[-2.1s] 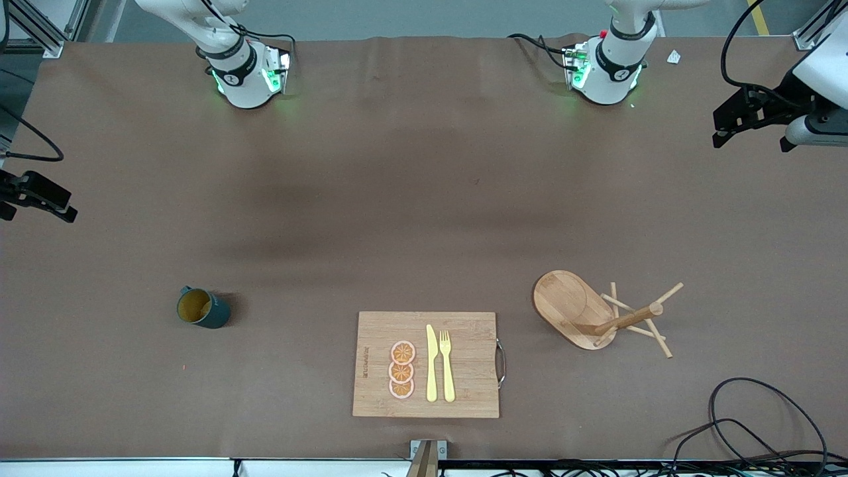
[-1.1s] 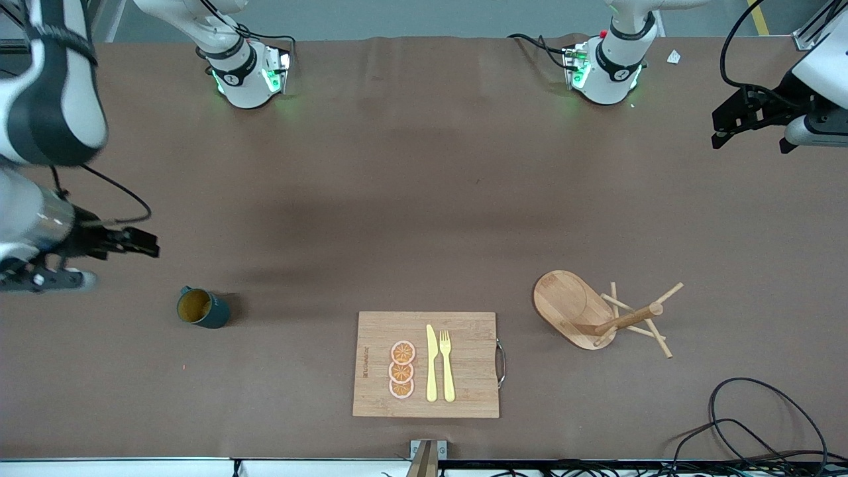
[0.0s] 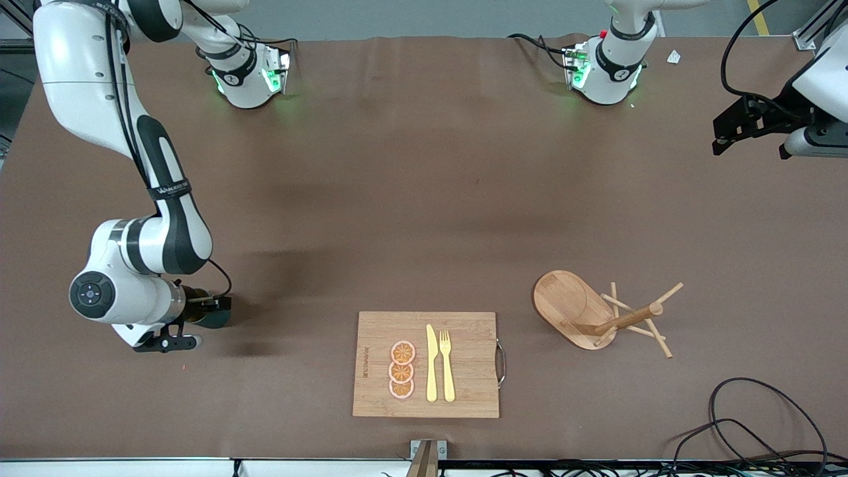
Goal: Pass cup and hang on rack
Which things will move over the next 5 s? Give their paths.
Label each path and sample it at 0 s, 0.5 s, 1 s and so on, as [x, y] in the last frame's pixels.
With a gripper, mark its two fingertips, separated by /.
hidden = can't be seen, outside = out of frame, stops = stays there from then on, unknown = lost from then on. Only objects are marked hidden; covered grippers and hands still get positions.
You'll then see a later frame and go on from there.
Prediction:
dark teal mug: [208, 309] [210, 311] [227, 312] [300, 296] [395, 268] [450, 254] [465, 250] stops
robot's left gripper: [716, 151]/[778, 155] [718, 152]/[779, 155] [717, 152]/[778, 155] [723, 151]/[784, 154] [724, 151]/[787, 154] [724, 152]/[786, 154] [724, 152]/[786, 155] [718, 151]/[780, 155] [641, 166]/[698, 161] [505, 178]/[550, 159] [439, 204]/[472, 181]
robot's right gripper: [192, 307]/[225, 305] [207, 308]/[212, 308] [228, 310]/[230, 310] [304, 289]/[306, 289] [409, 255]/[411, 255] [463, 238]/[465, 238] [460, 244]/[474, 241] [401, 278]/[441, 275] [234, 322]/[276, 329] [100, 306]/[146, 314] [48, 253]/[99, 258]

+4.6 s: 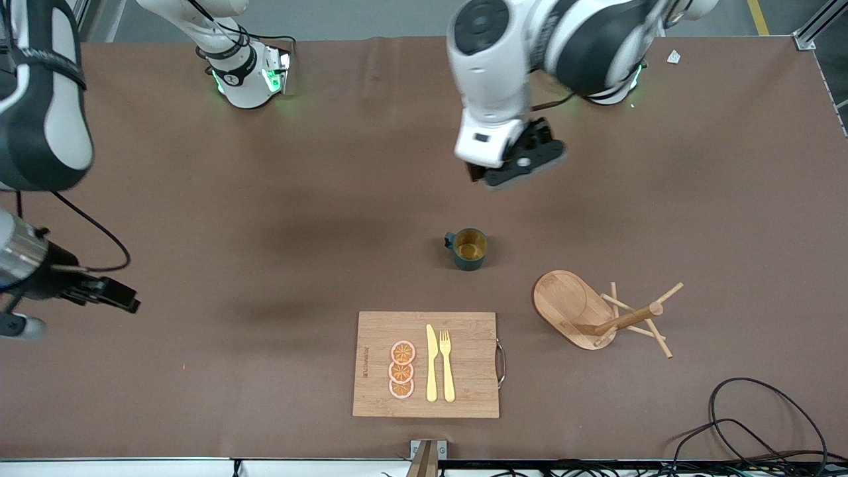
dark teal mug: [466, 249] [466, 249] [466, 249] [466, 249] [466, 249] [468, 250] [470, 252] [473, 254] [491, 259] [516, 269] [546, 281]
robot's left gripper: [491, 181]/[534, 161] [435, 207]/[468, 184] [427, 232]/[453, 207] [435, 254]/[456, 228] [441, 253]/[456, 234] [451, 248]/[459, 236] [451, 246]/[455, 240] [452, 247]/[457, 240] [469, 244]/[475, 236] [504, 258]/[509, 250] [549, 275]/[553, 266]
robot's right gripper: [87, 300]/[134, 307] [51, 246]/[101, 251] [21, 241]/[81, 230] [19, 231]/[79, 226] [6, 221]/[67, 218] [20, 218]/[76, 216] stops

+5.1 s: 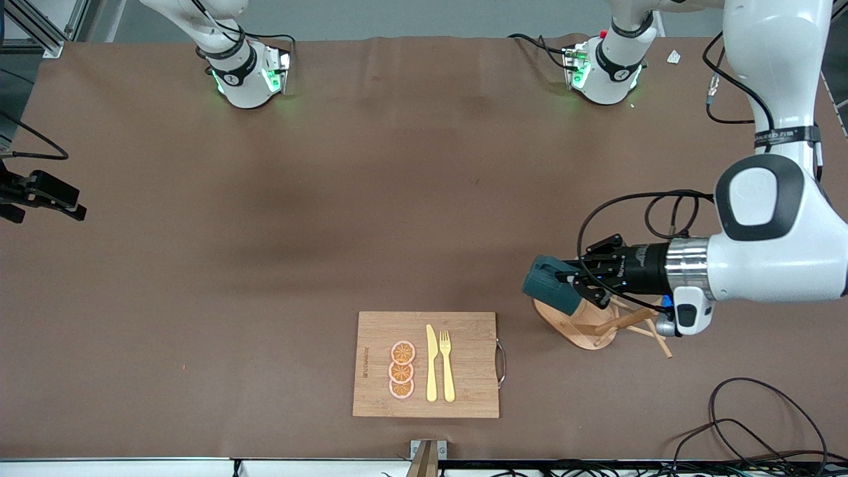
dark teal mug: [553, 284] [567, 286] [591, 288] [602, 293] [605, 298] stops
robot's left gripper: [557, 276]/[561, 267] [576, 279]/[579, 270] [607, 283]/[610, 275] [614, 288]/[616, 279] [613, 292]/[615, 283] [616, 297]/[618, 288] [618, 304]/[621, 287] [634, 310]/[638, 269] [597, 251]/[625, 221] [660, 220]/[708, 201] [745, 167]/[803, 160]

